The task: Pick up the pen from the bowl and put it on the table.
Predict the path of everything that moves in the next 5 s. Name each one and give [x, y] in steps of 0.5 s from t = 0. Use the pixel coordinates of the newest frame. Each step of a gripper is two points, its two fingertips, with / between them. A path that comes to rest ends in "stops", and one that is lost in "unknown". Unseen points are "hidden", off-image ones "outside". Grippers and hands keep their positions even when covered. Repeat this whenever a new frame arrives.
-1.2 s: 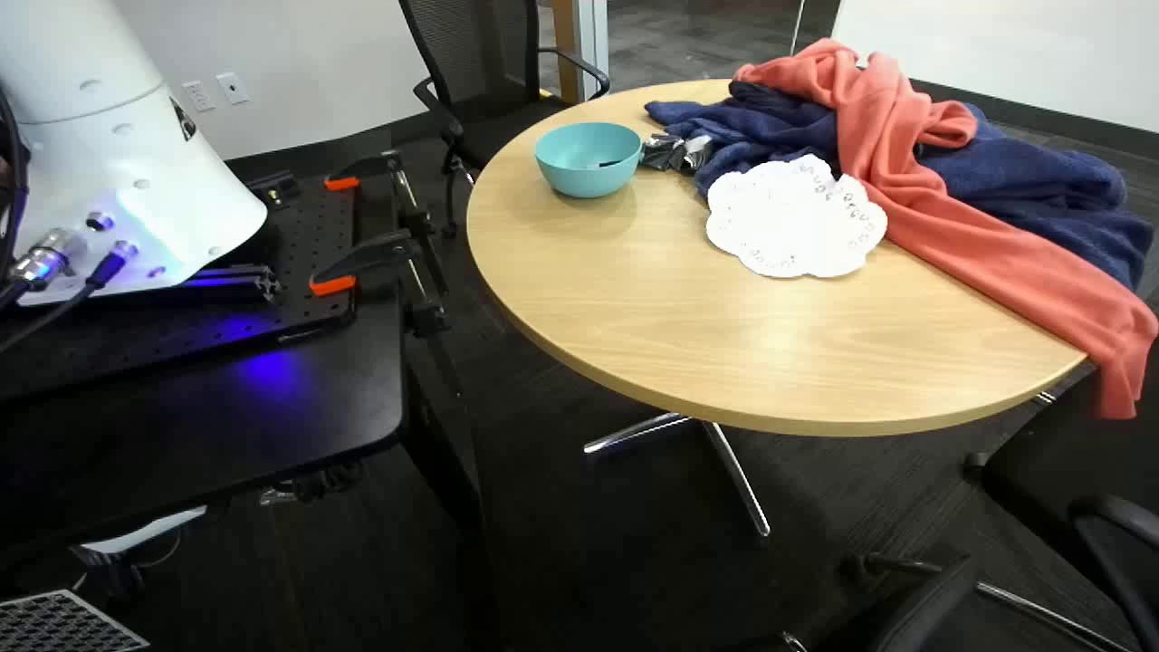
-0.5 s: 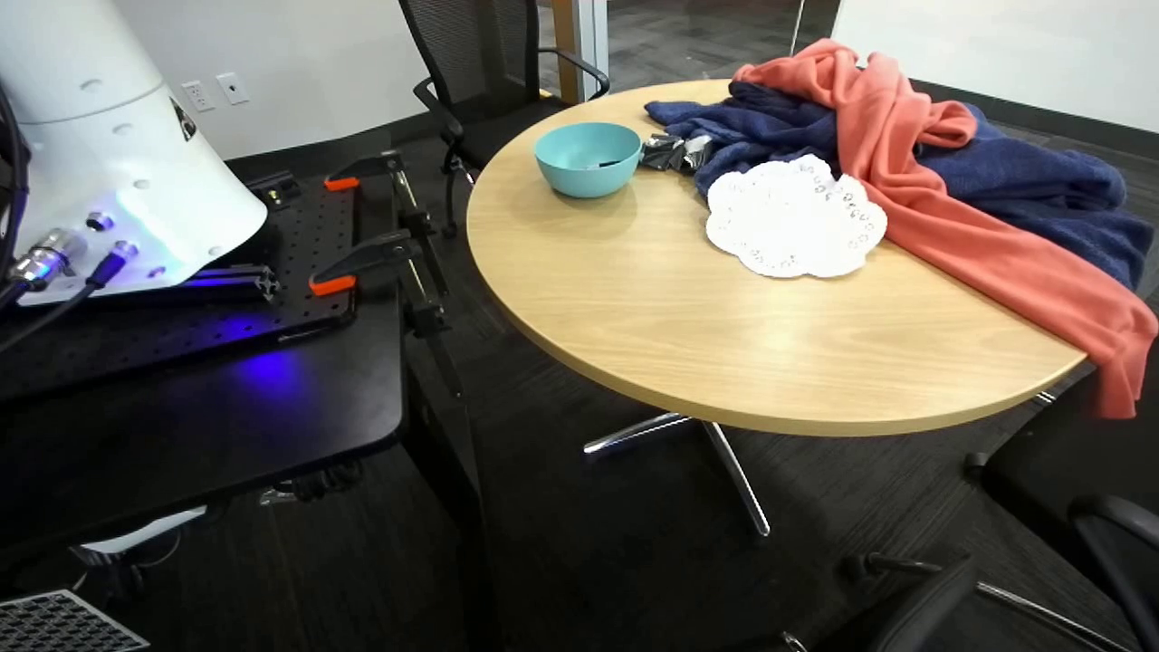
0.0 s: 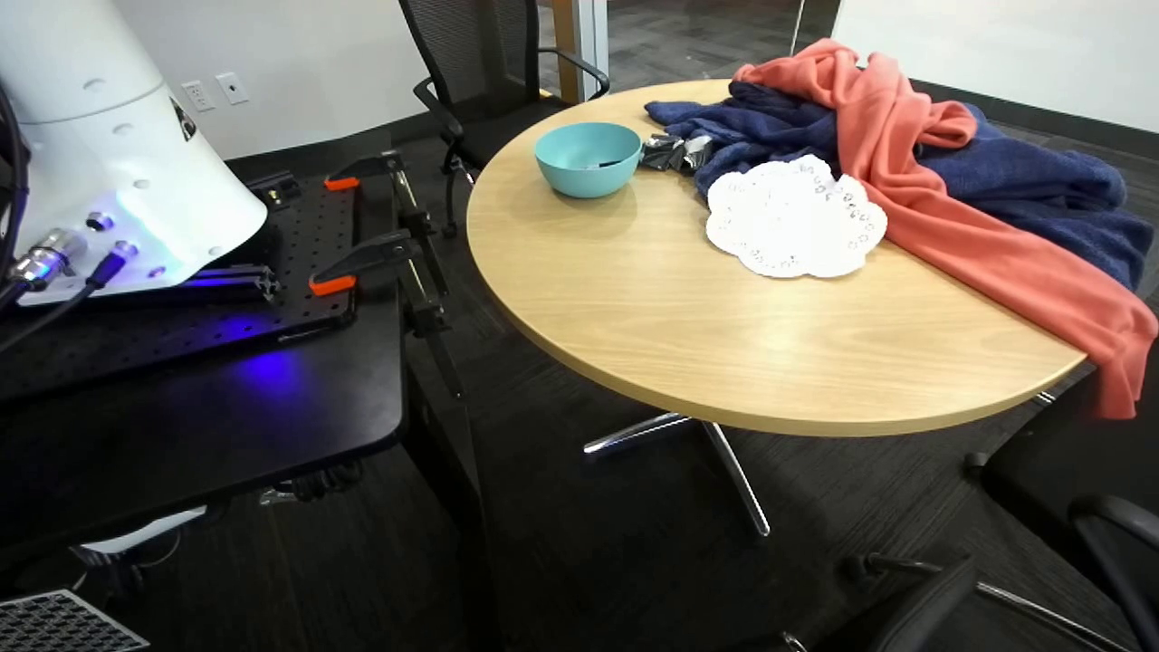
gray marker pen with black cap: [581, 174] [581, 174] [581, 174] [581, 174] [581, 174] [581, 174] [581, 174] [581, 174] [582, 170] [578, 140] [584, 123]
gripper: outside [566, 34]/[548, 19] [567, 51]/[549, 34] [571, 70]/[554, 53] [581, 117]/[564, 96] [592, 140]/[574, 119] [598, 163]/[582, 142] [599, 177]/[586, 158] [595, 177]/[591, 172] [589, 153]/[586, 150] [581, 91]/[579, 89]

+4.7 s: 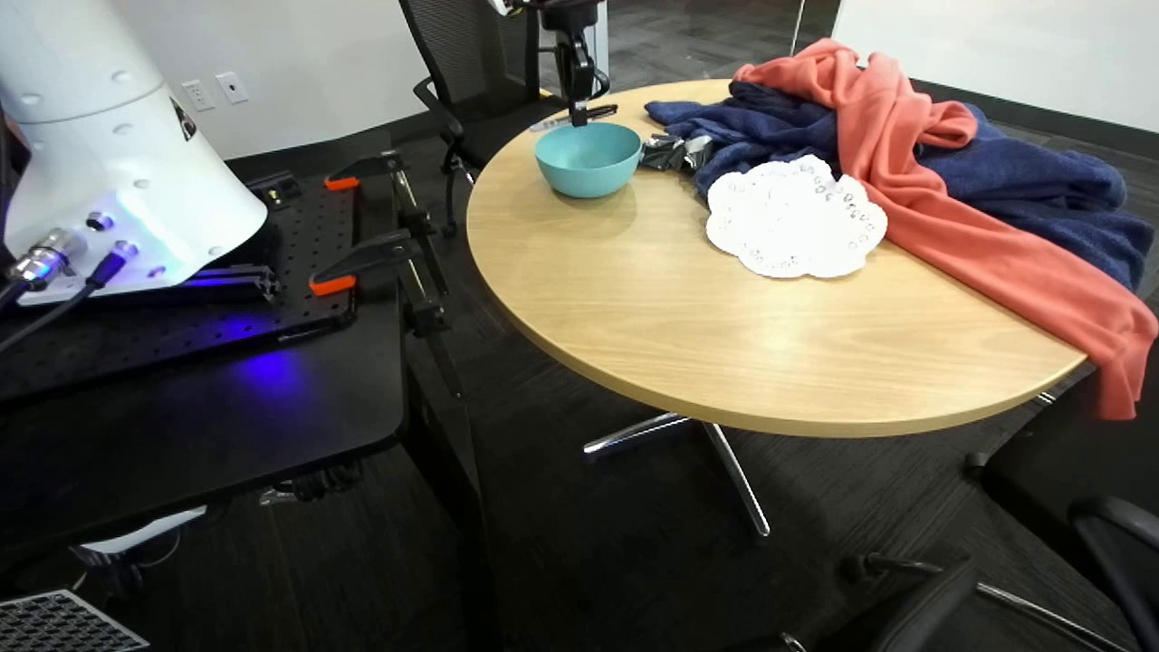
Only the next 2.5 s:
gray marker pen with black cap: [574, 118] [592, 127] [610, 136] [630, 155] [646, 195] [643, 232]
gripper: [580, 124]/[578, 122] [592, 75]/[591, 72] [618, 101]/[619, 99] [638, 161]/[639, 157] [650, 196]/[652, 192] [651, 201]/[661, 185]

